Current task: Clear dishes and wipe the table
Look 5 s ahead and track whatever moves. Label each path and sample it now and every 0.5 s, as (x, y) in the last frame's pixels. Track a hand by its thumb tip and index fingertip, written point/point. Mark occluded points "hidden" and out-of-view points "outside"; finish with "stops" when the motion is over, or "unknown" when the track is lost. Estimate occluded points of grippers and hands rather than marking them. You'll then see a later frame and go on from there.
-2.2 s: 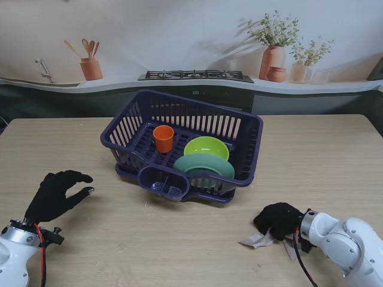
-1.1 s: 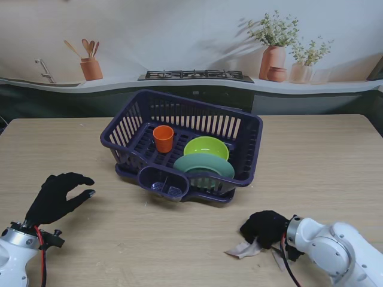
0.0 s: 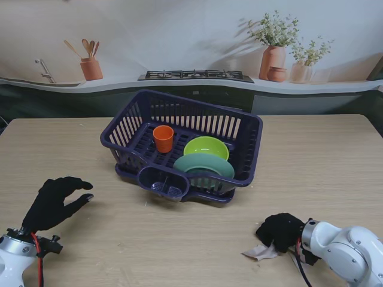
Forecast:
light grey cloth: (275, 248) (230, 252) (232, 248) (234, 244) (237, 241) (243, 240) (271, 234) (237, 236) (224, 237) (246, 237) (247, 239)
right robot hand: (270, 246)/(262, 240) (227, 249)/(219, 245) (229, 246)/(221, 241) (231, 242)/(222, 237) (234, 239)/(225, 233) (241, 237)/(232, 232) (267, 232)/(259, 226) (234, 233)/(225, 228) (221, 235)/(212, 230) (243, 235)/(235, 229) (244, 237)/(235, 232)

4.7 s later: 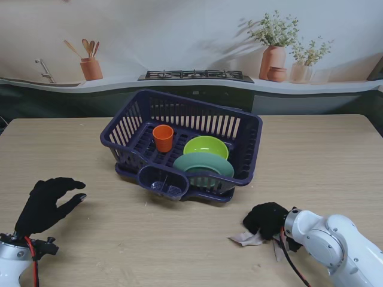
light grey cloth: (260, 236) (236, 242) (211, 248) (205, 249) stops
left robot hand: (86, 195)/(85, 186) (86, 196)/(86, 187) (87, 196)/(87, 187) (87, 195)/(87, 186) (87, 195)/(87, 186) (88, 196)/(87, 187) (88, 196)/(87, 187) (89, 196)/(88, 187) (93, 201)/(93, 193) (100, 213)/(99, 205) (115, 221)/(113, 213)
right robot hand: (257, 234)/(249, 228) (232, 240)/(224, 235) (204, 247)/(196, 241) (191, 248)/(180, 234) (204, 242)/(195, 227) (227, 234)/(222, 222) (251, 219)/(248, 209) (262, 200)/(259, 187) (267, 195)/(266, 182) stops

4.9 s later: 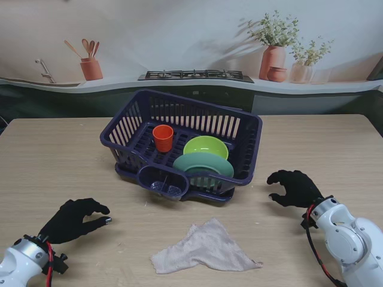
light grey cloth: (206, 250) (206, 250) (206, 250) (206, 250) (206, 250) (204, 252) (199, 256) (178, 241) (161, 225) (156, 225) (145, 225)
left robot hand: (111, 220)/(108, 212) (133, 225)/(130, 218) (158, 230)/(156, 223) (174, 240)/(176, 228) (187, 250)/(192, 234) (187, 256)/(193, 244) (182, 253)/(187, 250) (167, 233)/(171, 230) (154, 230)/(155, 216) (151, 240)/(149, 219) (134, 233)/(136, 219)

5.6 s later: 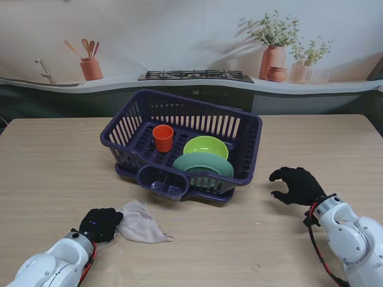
light grey cloth: (132, 225) (157, 232) (165, 230) (138, 230) (145, 231) (147, 231) (123, 227) (118, 225) (142, 223) (119, 224) (101, 224)
left robot hand: (116, 226)/(120, 218) (148, 231)/(152, 224) (152, 228)/(156, 222) (123, 226)/(127, 219) (131, 227)/(136, 221) (135, 225)/(140, 218) (109, 223)/(114, 215) (104, 225)/(109, 217) (129, 222)/(133, 214) (104, 220)/(108, 212) (82, 228)/(87, 220)

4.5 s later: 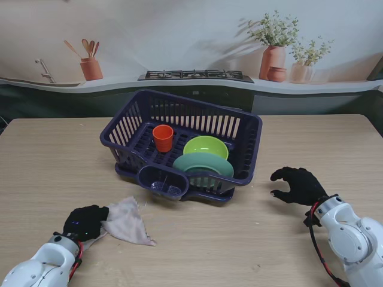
light grey cloth: (118, 224) (100, 224) (121, 225) (136, 225) (103, 223) (93, 222) (94, 215) (94, 209) (92, 214) (91, 218) (91, 204)
left robot hand: (102, 220)/(107, 212) (81, 228)/(86, 220) (110, 224)/(115, 216) (126, 223)/(130, 216) (86, 223)/(90, 214) (75, 222)/(78, 213) (79, 209)/(83, 201) (80, 199)/(83, 190) (74, 213)/(77, 204) (72, 221)/(75, 212) (78, 197)/(81, 188)

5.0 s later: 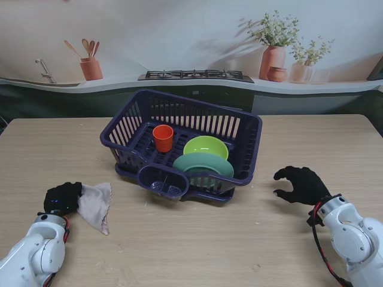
light grey cloth: (91, 204) (93, 203) (84, 210) (82, 208) (87, 201) (87, 201) (81, 208) (85, 203) (92, 188) (88, 190) (78, 199)
left robot hand: (78, 197)/(81, 188) (79, 190)/(82, 181) (69, 212)/(72, 203) (68, 210)/(72, 202) (74, 195)/(79, 186) (75, 198)/(79, 190) (67, 212)/(72, 203) (72, 201)/(76, 192) (79, 181)/(83, 173) (71, 188)/(76, 179) (59, 209)/(63, 200)

